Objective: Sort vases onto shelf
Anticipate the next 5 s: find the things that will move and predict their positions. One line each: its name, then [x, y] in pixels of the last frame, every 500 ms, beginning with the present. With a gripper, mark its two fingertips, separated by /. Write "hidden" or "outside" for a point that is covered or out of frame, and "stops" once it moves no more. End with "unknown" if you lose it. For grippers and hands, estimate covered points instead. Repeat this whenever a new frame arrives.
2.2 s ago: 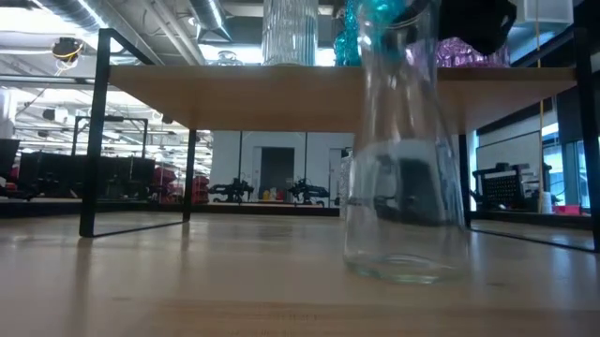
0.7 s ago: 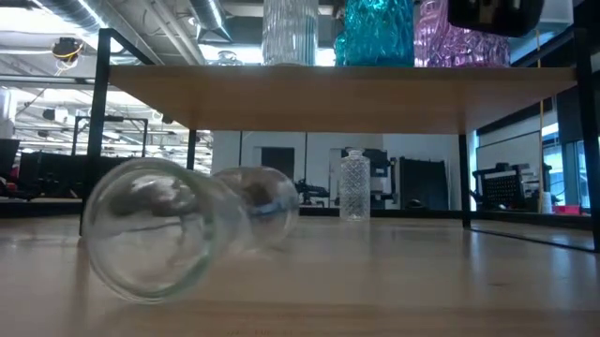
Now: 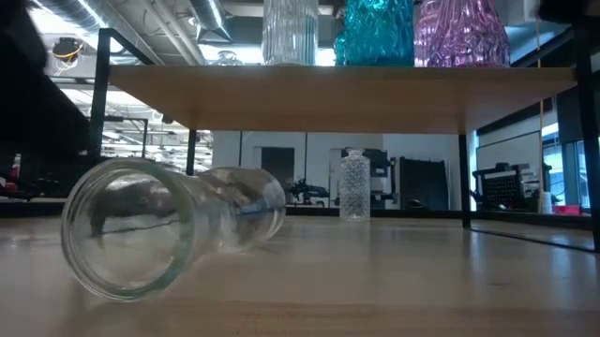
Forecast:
smooth clear flared glass vase: [170, 225] [227, 230] [293, 232] [362, 232] [432, 233] [418, 230] [386, 227] [372, 224] [360, 210] [380, 177] [287, 90]
left gripper: [92, 128]/[82, 150] [103, 156]/[97, 183] [183, 189]/[158, 216] [281, 223]/[231, 250] [379, 258]/[304, 283] [400, 245]/[325, 271] [400, 223]/[332, 249] [386, 230]/[322, 253] [362, 229]/[315, 242] [340, 227]/[316, 234] outside
right gripper: [542, 13]/[572, 22] outside outside outside outside outside [467, 247]/[492, 275] [428, 230]/[449, 270] [389, 202]/[416, 244] [383, 179]/[411, 227] outside

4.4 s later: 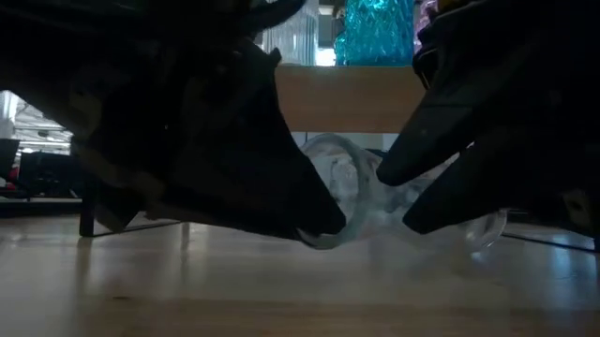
smooth clear flared glass vase: [398, 195] [306, 107] [213, 19] hidden hidden hidden hidden hidden hidden hidden hidden

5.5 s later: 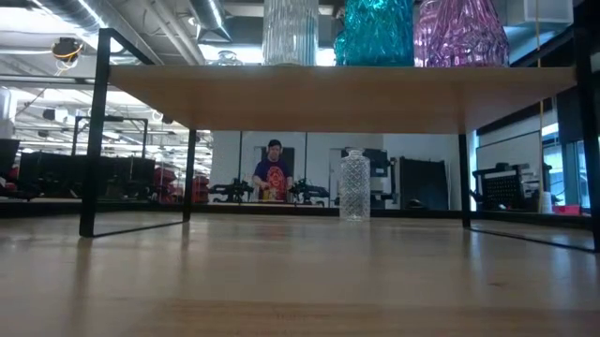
smooth clear flared glass vase: hidden hidden hidden hidden hidden hidden hidden hidden [176, 9] hidden [196, 15]

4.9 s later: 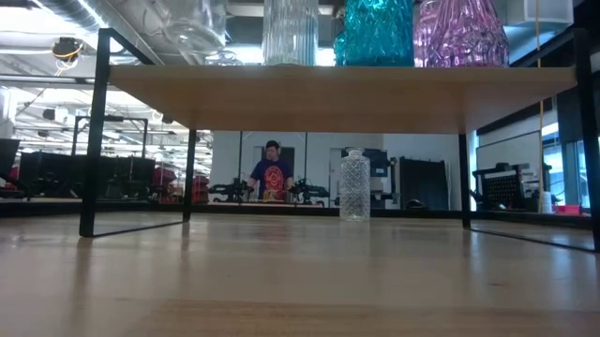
smooth clear flared glass vase: [196, 13] [198, 22] [200, 24] [212, 27] [217, 28] stops
left gripper: outside outside [212, 0]/[195, 3] [225, 0]/[209, 9] [231, 1]/[215, 12] [234, 4]/[216, 17] [242, 19]/[219, 35] [246, 26]/[222, 45] [242, 11]/[222, 27] [238, 0]/[222, 11] outside

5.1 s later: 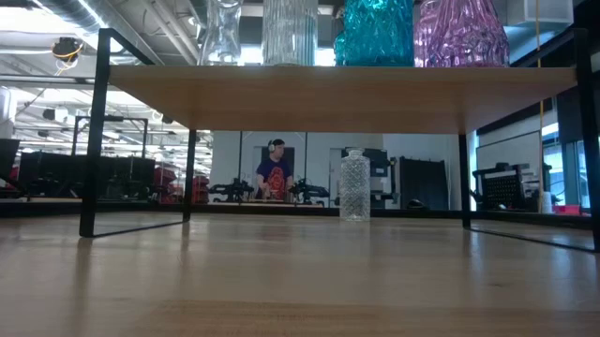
diamond-patterned clear bottle vase: [354, 185] [354, 185] [354, 185] [354, 185] [354, 185] [354, 185] [355, 181] [355, 162] [341, 132] [333, 121] hidden
right gripper: outside outside outside [344, 103]/[364, 107] [344, 140]/[361, 145] [345, 149]/[359, 151] [346, 152]/[359, 152] [349, 132]/[361, 133] [338, 101]/[351, 102] [330, 90]/[342, 91] [311, 81]/[323, 82]

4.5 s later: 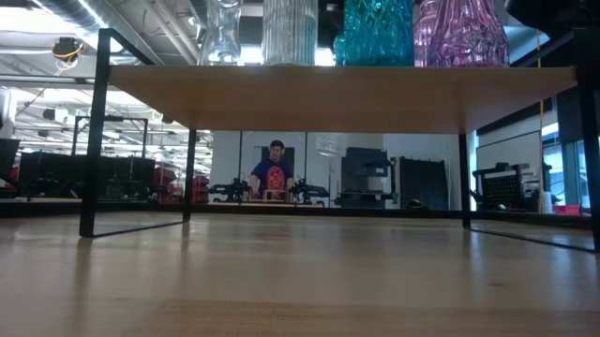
diamond-patterned clear bottle vase: [333, 121] hidden hidden hidden hidden hidden [342, 205] [353, 205] [359, 205] [354, 205] [352, 204]
left gripper: outside outside outside outside outside outside [266, 64]/[255, 67] [248, 59]/[220, 63] [244, 58]/[210, 62] stops
right gripper: [330, 90]/[342, 91] [311, 81]/[323, 82] [292, 72]/[305, 74] [291, 73]/[304, 74] [289, 74]/[303, 75] [287, 81]/[311, 83] [289, 95]/[325, 97] [320, 115]/[362, 117] [342, 163]/[382, 170] [337, 204]/[381, 211] [335, 210]/[367, 216]

